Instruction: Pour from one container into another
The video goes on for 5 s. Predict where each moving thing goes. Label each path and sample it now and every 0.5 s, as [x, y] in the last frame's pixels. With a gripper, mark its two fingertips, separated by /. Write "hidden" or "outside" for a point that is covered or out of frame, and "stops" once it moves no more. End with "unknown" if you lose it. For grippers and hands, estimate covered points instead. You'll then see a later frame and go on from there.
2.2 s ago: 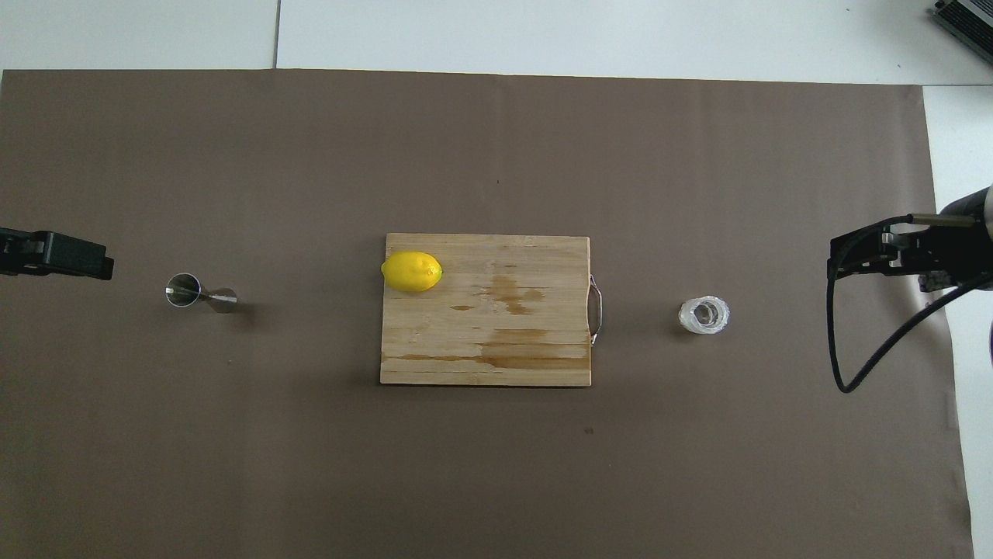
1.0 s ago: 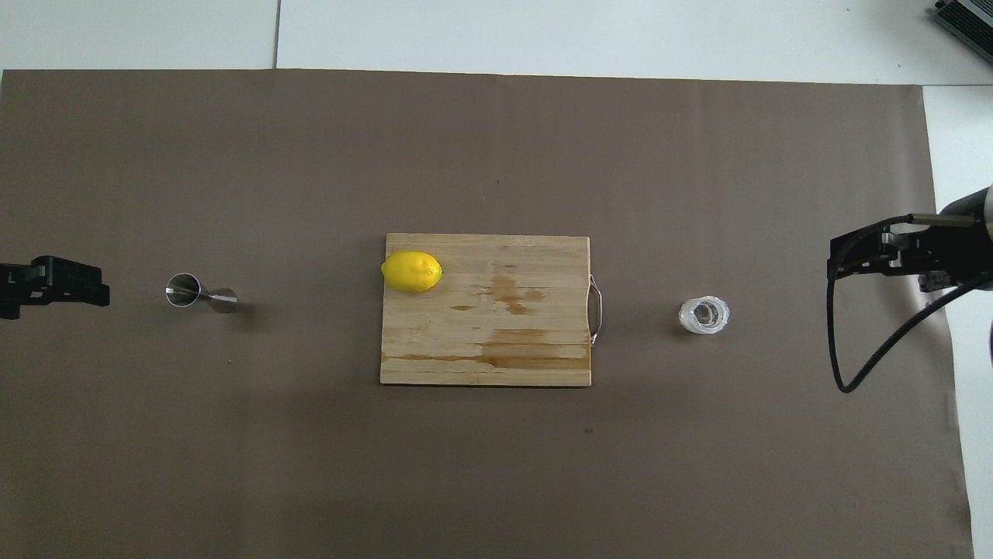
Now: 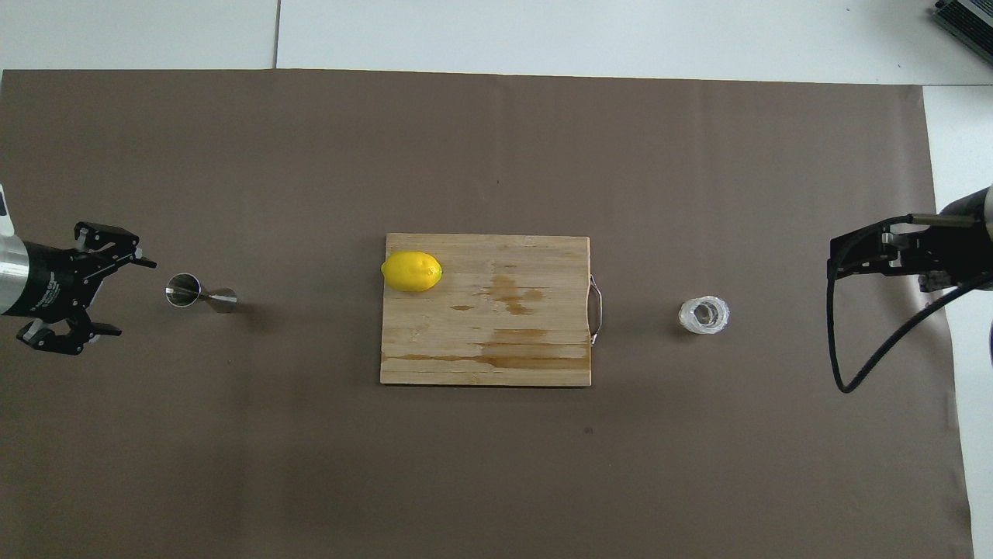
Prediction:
robot's left gripper: [146, 260]/[116, 323] [144, 241]/[132, 305] [171, 253]/[160, 313] [179, 258]/[169, 318] [193, 263]/[182, 321] [196, 263]/[185, 321] [197, 263]/[186, 321] [199, 267]/[189, 317] [200, 273]/[193, 312] [201, 281]/[197, 304] [213, 269]/[207, 293]

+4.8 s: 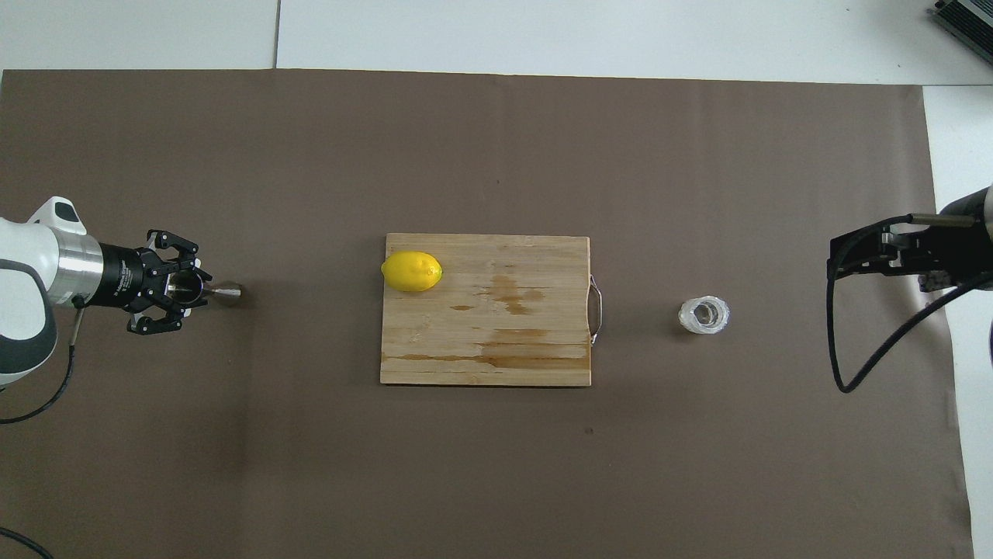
steel jigger: [203, 289] [231, 271] [291, 256] [379, 247] [470, 259] [515, 286] [530, 304] [532, 312] stops
robot's left gripper: [207, 276]/[202, 299] [231, 257]/[224, 282] [295, 238]/[291, 265] [385, 225]/[385, 252] [480, 245]/[483, 270] [522, 275]/[525, 297] [533, 299]/[536, 320] [536, 302]/[538, 323] [539, 304]/[541, 325] [537, 303]/[539, 326] [534, 287]/[540, 341]

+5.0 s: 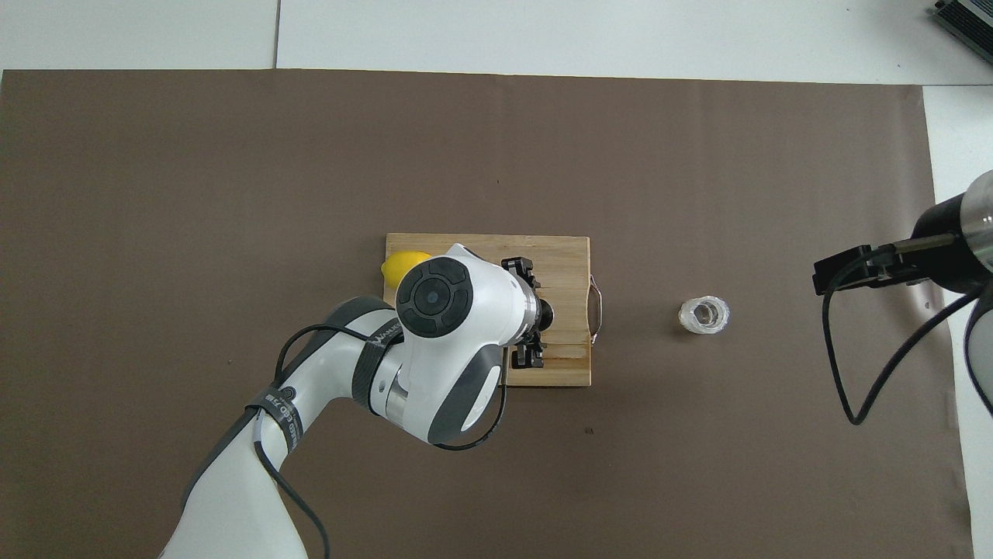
small clear glass: [704, 315] [704, 315] [704, 315] [704, 315] [704, 315] [704, 315] [704, 315] [704, 315] [703, 314] [688, 307] [655, 292]
robot's left gripper: [534, 287]/[540, 340] [522, 277]/[524, 337] [465, 255]/[449, 319] [393, 234]/[359, 292] [276, 243]/[218, 291] [194, 249]/[125, 280] [156, 270]/[77, 271] [129, 267]/[45, 267] [136, 263]/[53, 261] [133, 264]/[49, 263] [132, 274]/[48, 273]
robot's right gripper: [905, 274]/[821, 283] [876, 269]/[809, 306] [818, 272]/[781, 326] [778, 280]/[759, 336] [749, 285]/[735, 338] [733, 291]/[719, 341] [711, 292]/[697, 343] [710, 295]/[697, 343] [704, 304]/[697, 329] [688, 294]/[682, 320] [651, 282]/[645, 309]

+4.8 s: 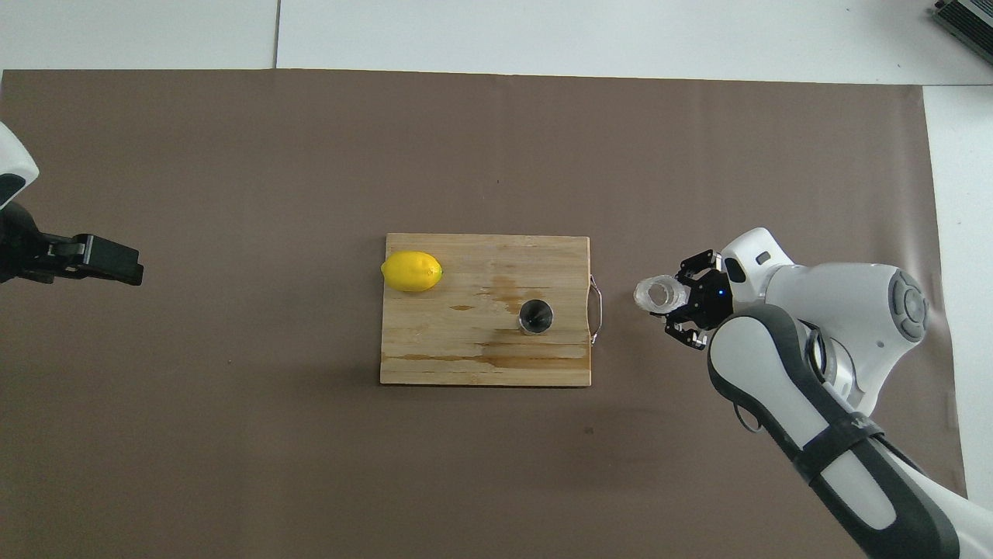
small clear glass: [661, 295] [643, 286] [624, 287] [597, 299] [577, 307] hidden hidden hidden hidden [586, 297] [585, 295]
robot's left gripper: [133, 274]/[48, 273] [128, 274]/[44, 273] [125, 276]/[39, 276] [123, 290]/[36, 289] stops
robot's right gripper: [661, 283]/[654, 310] [644, 274]/[638, 302] [630, 274]/[624, 304] [608, 286]/[603, 317] [596, 288]/[591, 320] [592, 288]/[588, 320] [594, 290]/[592, 322] [592, 285]/[591, 317] [589, 283]/[591, 314] [585, 279]/[589, 310] [580, 276]/[585, 307]

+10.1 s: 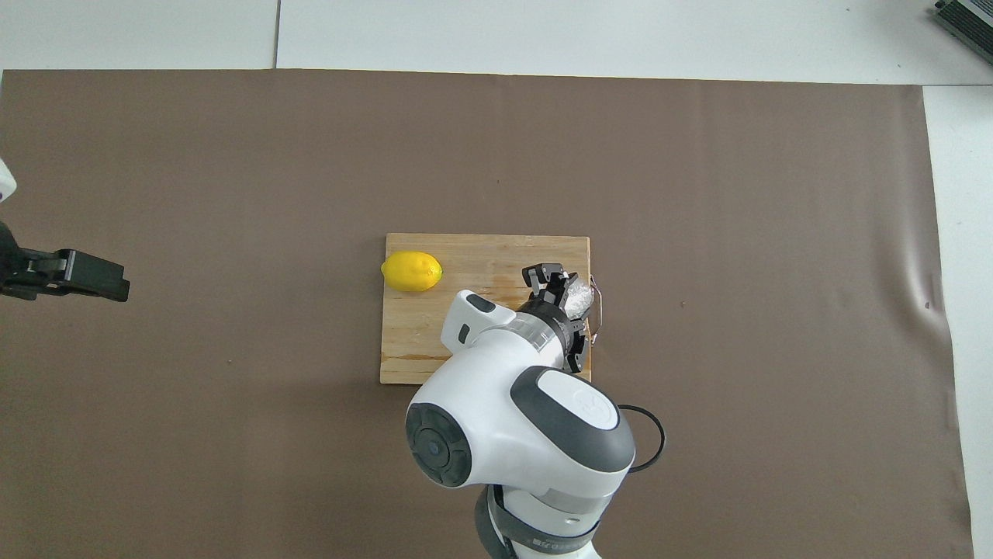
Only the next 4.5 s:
small clear glass: [574, 298] [580, 298] [586, 297] [600, 295] [624, 289] [688, 289] [713, 303] stops
robot's right gripper: [570, 276]/[581, 306] [576, 277]/[585, 308] [584, 276]/[589, 308] [597, 278]/[599, 309] [634, 271]/[634, 302] [695, 277]/[697, 305] [714, 290]/[717, 317] [713, 293]/[717, 321] [722, 268]/[728, 323] [778, 227]/[765, 291]

